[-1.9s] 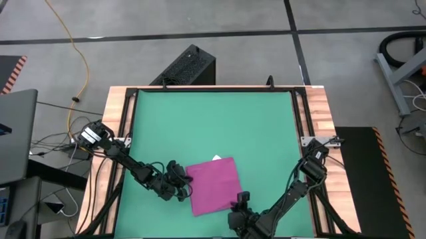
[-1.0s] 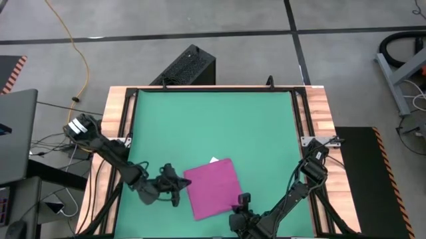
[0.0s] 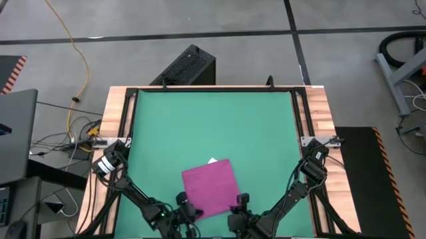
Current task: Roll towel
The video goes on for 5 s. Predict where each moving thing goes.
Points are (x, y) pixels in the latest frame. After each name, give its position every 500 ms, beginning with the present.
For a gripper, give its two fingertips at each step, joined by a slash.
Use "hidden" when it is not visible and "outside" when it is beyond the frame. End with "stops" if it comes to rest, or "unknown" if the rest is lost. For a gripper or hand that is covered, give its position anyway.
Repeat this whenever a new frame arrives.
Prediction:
magenta towel: (212, 189) (210, 188) (208, 187) (209, 183) (209, 179) (209, 176) (208, 172) (207, 168) stops
robot's left gripper: (203, 212)/(203, 212) (197, 205)/(197, 205) (194, 206)/(194, 206) (194, 206)/(194, 206) (193, 202)/(193, 202) (185, 183)/(185, 183) (183, 174)/(183, 174) (172, 174)/(171, 176) (173, 189)/(172, 193) (185, 188)/(183, 198) (184, 187)/(182, 196)
robot's right gripper: (231, 208)/(231, 207) (231, 215)/(231, 212) (231, 206)/(231, 204) (235, 212)/(235, 210) (233, 212)/(233, 210) (227, 198)/(227, 196) (223, 186)/(223, 184) (237, 177)/(237, 175) (237, 186)/(237, 181) (229, 196)/(227, 186) (225, 195)/(223, 186)

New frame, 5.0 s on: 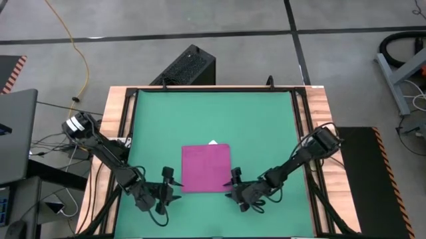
robot's left gripper: (184, 187)/(182, 196) (186, 187)/(184, 196) (181, 183)/(181, 188) (182, 186)/(182, 186) (186, 192)/(186, 192) (187, 188)/(187, 188) (187, 181)/(187, 181) (188, 179)/(188, 179) (187, 174)/(187, 174) stops
robot's right gripper: (225, 195)/(223, 186) (225, 193)/(223, 184) (225, 192)/(224, 185) (224, 190)/(224, 188) (225, 190)/(225, 190) (225, 188)/(225, 187) (223, 185)/(223, 185) (222, 184)/(222, 184) (222, 176)/(222, 176) (223, 172)/(223, 172) (224, 168)/(224, 168)

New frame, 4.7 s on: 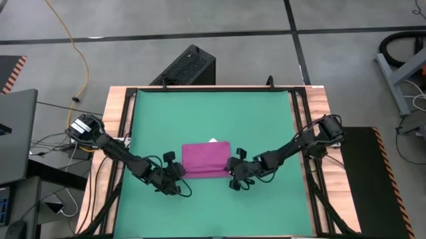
robot's right gripper: (224, 170)/(224, 169) (224, 169)/(224, 169) (224, 169)/(225, 169) (225, 169)/(225, 169) (224, 170)/(225, 168) (224, 169)/(225, 163) (223, 177)/(222, 170) (226, 169)/(226, 164) (224, 169)/(224, 163) (223, 179)/(222, 168) (225, 177)/(224, 166)

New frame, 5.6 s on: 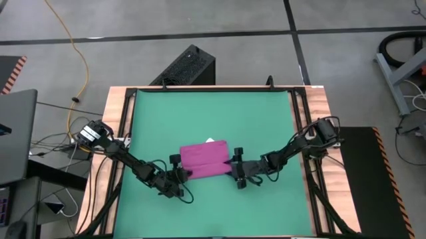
robot's left gripper: (190, 172)/(190, 172) (190, 174)/(190, 174) (188, 176)/(188, 176) (190, 174)/(190, 174) (187, 173)/(187, 173) (190, 179)/(190, 179) (190, 185)/(190, 185) (189, 185)/(189, 185) (194, 190)/(194, 190) (196, 182)/(196, 182) (193, 187)/(193, 187)
robot's right gripper: (226, 173)/(225, 163) (225, 170)/(225, 166) (224, 169)/(224, 168) (224, 170)/(224, 170) (228, 172)/(227, 172) (228, 170)/(228, 170) stops

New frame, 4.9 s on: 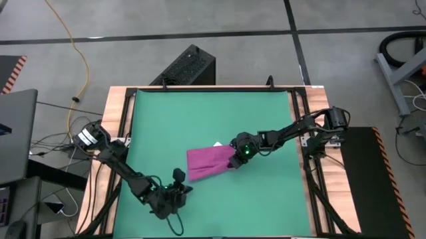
robot's left gripper: (194, 188)/(194, 188) (194, 183)/(194, 183) (196, 175)/(196, 175) (198, 168)/(198, 168) (200, 171)/(200, 171) (199, 175)/(199, 175) (200, 165)/(200, 165) (204, 154)/(204, 154) (199, 156)/(199, 156) (193, 160)/(193, 160) (192, 167)/(192, 167)

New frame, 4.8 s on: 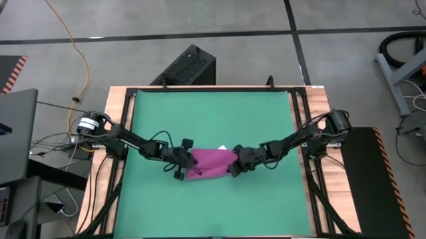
robot's left gripper: (192, 164)/(192, 164) (191, 168)/(191, 168) (192, 165)/(192, 165) (188, 157)/(188, 157) (191, 153)/(191, 153) (192, 152)/(192, 152) (193, 147)/(193, 147) (194, 143)/(194, 143) (194, 162)/(194, 162) (194, 169)/(194, 169) (192, 163)/(192, 163)

